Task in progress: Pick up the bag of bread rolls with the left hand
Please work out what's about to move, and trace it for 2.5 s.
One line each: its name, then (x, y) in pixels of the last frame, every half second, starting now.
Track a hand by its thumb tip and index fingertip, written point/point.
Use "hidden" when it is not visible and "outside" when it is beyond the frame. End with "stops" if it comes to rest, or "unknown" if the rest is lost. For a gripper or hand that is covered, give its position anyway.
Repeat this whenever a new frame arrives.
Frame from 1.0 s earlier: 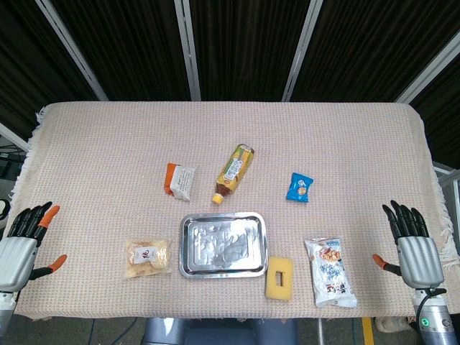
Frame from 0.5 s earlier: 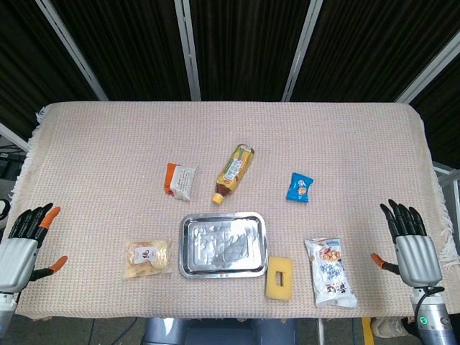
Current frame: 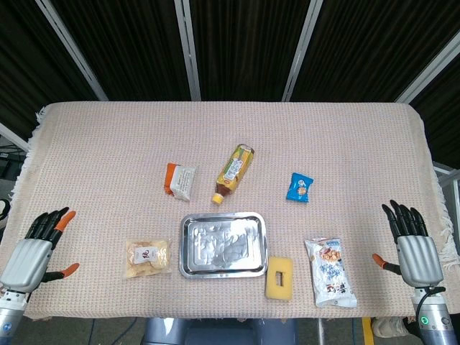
clear bag of bread rolls: (147, 258) (147, 258) (147, 258) (150, 258) (157, 245) (188, 240)
left hand: (78, 265)/(74, 212) (115, 275)/(126, 227) (140, 276)/(155, 233) (155, 267)/(166, 236) (164, 250)/(170, 225) (194, 246)/(202, 221)

